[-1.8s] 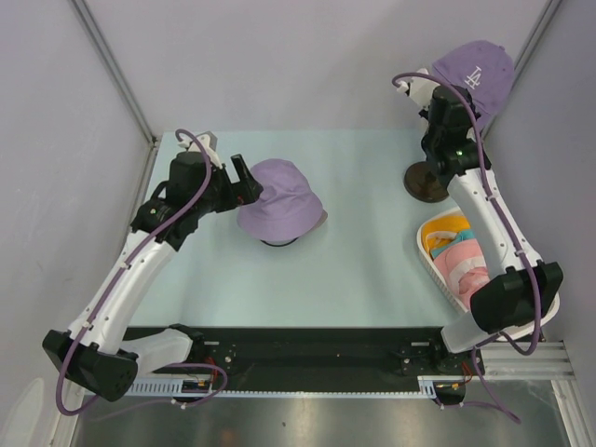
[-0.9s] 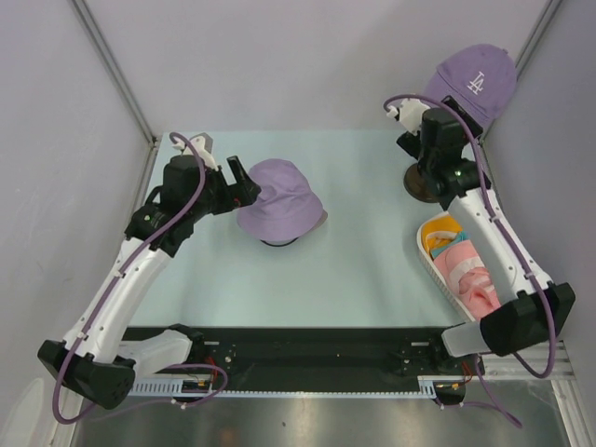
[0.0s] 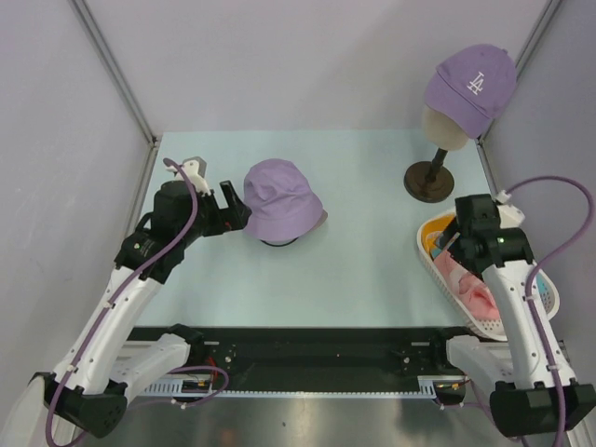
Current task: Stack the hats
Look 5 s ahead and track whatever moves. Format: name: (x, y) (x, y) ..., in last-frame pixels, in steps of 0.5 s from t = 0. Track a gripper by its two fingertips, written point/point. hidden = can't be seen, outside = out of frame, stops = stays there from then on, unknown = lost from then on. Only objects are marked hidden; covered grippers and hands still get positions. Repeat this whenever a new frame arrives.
pink bucket hat: (479, 277) (479, 277) (479, 277) (475, 277) (457, 256) (430, 221) (394, 199) (365, 182) (345, 171) (343, 174) (326, 181)
robot's left gripper: (217, 215)/(248, 209) (217, 219)/(249, 214) (216, 218)/(248, 214) (217, 215)/(249, 211) (215, 208)/(247, 204) (214, 210)/(246, 206) (207, 204)/(241, 201) (235, 188)/(266, 194) (310, 179)/(334, 201) (324, 184)/(342, 203) (326, 186)/(326, 186)
robot's right gripper: (447, 247)/(477, 270) (455, 287)/(470, 316) (467, 280)/(473, 293) (462, 287)/(462, 287) (490, 234)/(490, 234) (432, 213)/(432, 213) (387, 196)/(387, 196) (373, 172)/(373, 172) (347, 166)/(347, 166) (337, 167)/(337, 167) (326, 161)/(326, 161)

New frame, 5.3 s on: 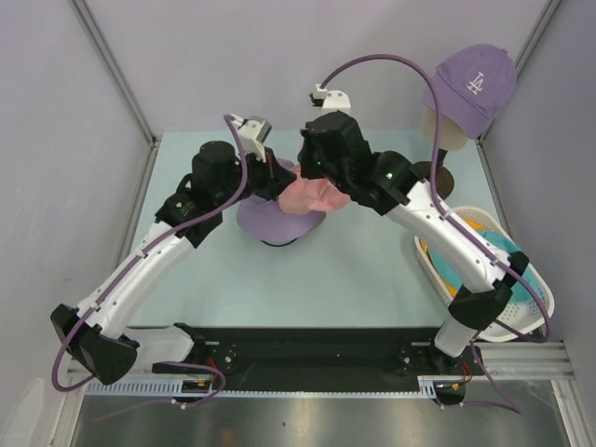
pink bucket hat: (312, 187) (291, 191) (279, 196) (279, 191) (277, 189) (272, 186) (274, 190) (276, 191) stops
robot's left gripper: (294, 174)/(294, 174) (254, 177)/(254, 177) (236, 190)/(236, 190) (236, 175)/(236, 175) (233, 172)/(233, 172) (225, 173)/(225, 173) (232, 182)/(232, 182) (236, 185)/(236, 185) (236, 189)/(236, 189) stops
robot's right gripper: (303, 155)/(303, 155) (262, 153)/(289, 149) (305, 156)/(333, 155) (325, 162)/(345, 165) (309, 166)/(323, 167) (297, 161)/(299, 161) (309, 161)/(326, 165) (317, 176)/(330, 181) (307, 181)/(317, 186) (306, 180)/(310, 182) (310, 185)/(310, 185)

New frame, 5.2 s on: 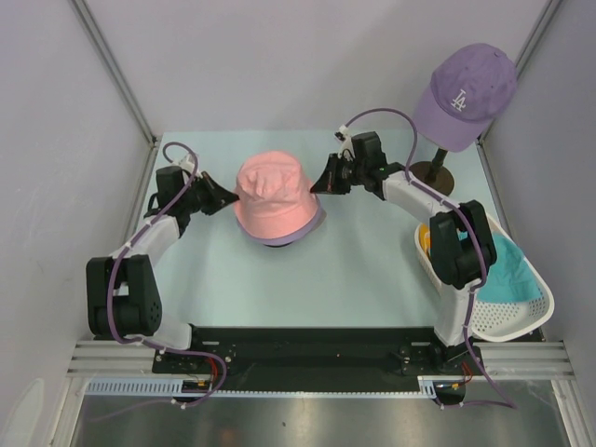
orange bucket hat: (457, 255) (457, 255) (457, 255) (457, 255) (457, 255) (457, 255) (457, 255) (457, 255) (457, 255) (459, 248) (463, 227)
teal hat: (485, 267) (485, 267) (485, 267) (485, 267) (485, 267) (485, 267) (485, 267) (485, 267) (485, 267) (482, 265) (474, 258)
robot's left gripper: (238, 197)/(238, 197) (238, 203)/(238, 203) (235, 209)/(236, 209) (188, 209)/(212, 194) (204, 211)/(233, 202) (213, 218)/(243, 212) stops
robot's right gripper: (313, 191)/(313, 191) (318, 198)/(318, 198) (319, 199)/(320, 199) (333, 207)/(355, 207) (403, 225)/(429, 232) (434, 234)/(452, 243) (423, 233)/(440, 241) (420, 237)/(436, 243) (429, 240)/(440, 245) (426, 237)/(426, 237) (454, 213)/(454, 213)

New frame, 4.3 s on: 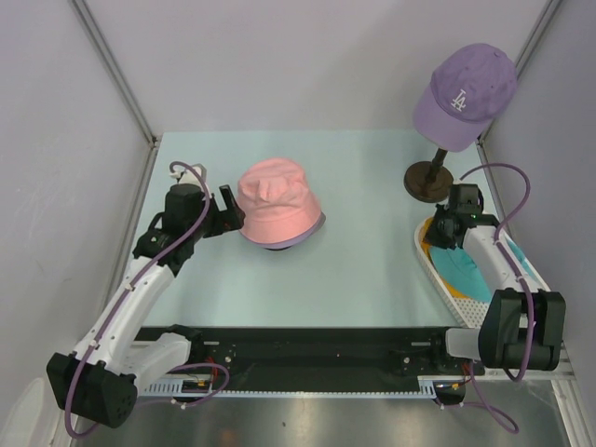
orange bucket hat: (457, 255) (461, 235) (465, 214) (473, 200) (487, 194) (405, 181) (339, 145) (328, 130) (315, 126) (301, 123) (275, 139)
teal hat: (485, 267) (477, 260) (468, 253) (464, 253) (466, 263) stops
robot's left gripper: (212, 221)/(242, 213) (214, 221)/(244, 214) (213, 221)/(244, 215) (212, 221)/(243, 215) (213, 216)/(244, 211) (210, 187)/(242, 185) (252, 167)/(281, 180) (272, 128)/(305, 146) (298, 132)/(298, 132) (282, 108)/(282, 108) (248, 123)/(248, 123)
robot's right gripper: (426, 241)/(426, 241) (448, 209)/(448, 209) (476, 192)/(476, 192) (502, 171)/(502, 171) (507, 152)/(507, 152) (412, 140)/(412, 140) (335, 101)/(335, 101) (325, 80)/(325, 80) (329, 78)/(329, 78) (316, 73)/(316, 73) (270, 123)/(270, 123)

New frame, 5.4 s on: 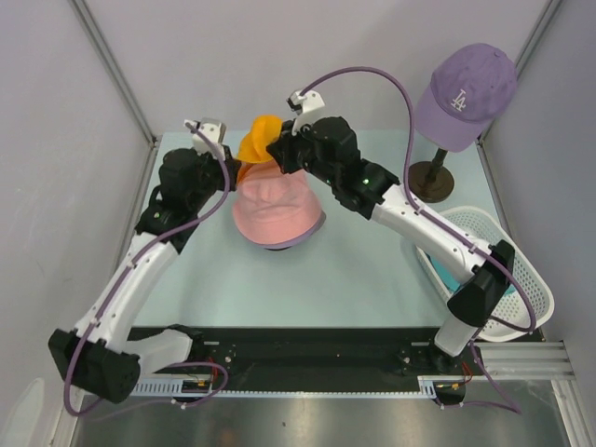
orange bucket hat: (266, 146) (269, 168) (273, 177) (275, 178) (275, 177) (274, 185) (272, 197) (271, 203) stops
robot's left gripper: (234, 160)/(239, 161) (223, 203)/(252, 205) (245, 221)/(261, 209) (249, 208)/(258, 196) (255, 198)/(255, 198) (252, 206)/(252, 206) (247, 227)/(247, 227) (244, 231)/(244, 231) (242, 227)/(242, 227) (239, 221)/(239, 221) (238, 221)/(238, 221)
robot's right gripper: (269, 146)/(269, 146) (285, 184)/(285, 184) (299, 202)/(299, 202) (297, 205)/(297, 205) (295, 201)/(295, 201) (297, 205)/(297, 205) (298, 233)/(313, 227) (320, 196)/(338, 194) (312, 185)/(325, 186) (303, 183)/(313, 185) (296, 176)/(306, 178)

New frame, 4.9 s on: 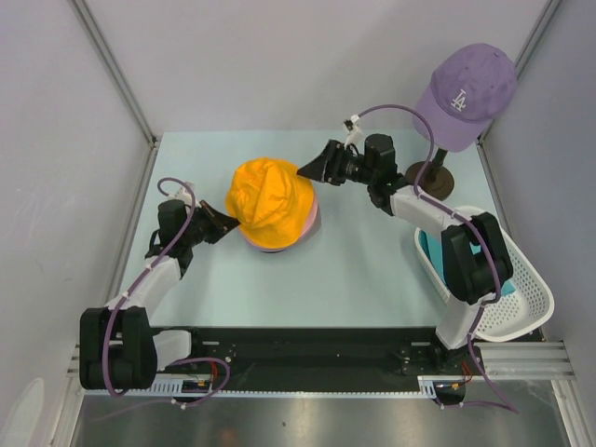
robot's left gripper: (238, 221)/(238, 221) (238, 220)/(238, 220) (236, 219)/(236, 219) (238, 219)/(238, 219) (240, 196)/(240, 196) (211, 191)/(227, 176) (221, 215)/(233, 203) (233, 229)/(241, 216) (236, 223)/(240, 215) (238, 221)/(239, 217) (242, 215)/(242, 215)
robot's right gripper: (298, 172)/(308, 174) (299, 179)/(300, 179) (307, 186)/(307, 186) (311, 191)/(311, 191) (305, 204)/(305, 204) (309, 220)/(326, 219) (313, 171)/(326, 171) (303, 172)/(314, 173) (300, 173)/(309, 174) (305, 176)/(305, 176) (313, 184)/(313, 184)

